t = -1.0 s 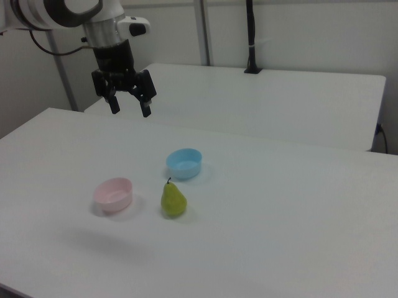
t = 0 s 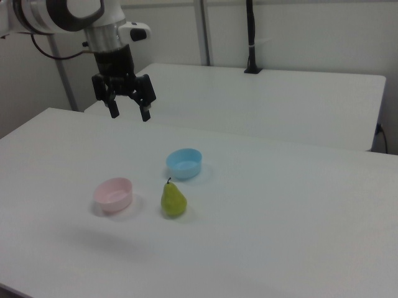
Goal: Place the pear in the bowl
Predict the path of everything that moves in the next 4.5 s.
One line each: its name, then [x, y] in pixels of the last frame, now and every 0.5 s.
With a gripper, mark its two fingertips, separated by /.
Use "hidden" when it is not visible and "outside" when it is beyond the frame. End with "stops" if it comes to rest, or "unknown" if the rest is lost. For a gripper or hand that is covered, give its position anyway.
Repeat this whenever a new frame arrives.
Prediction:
green pear: [173, 200] [173, 200] [173, 200] [173, 200] [173, 200] [158, 196] [135, 191] [112, 186] [108, 189] [109, 193]
gripper: [146, 120]/[118, 117] [156, 145]/[127, 143] [177, 169]/[150, 167] [184, 192]/[157, 189] [184, 199]/[163, 199] [176, 183]/[154, 183] [131, 167]/[111, 167] [116, 181]/[97, 181] [118, 186]/[99, 186] [123, 178]/[98, 178]

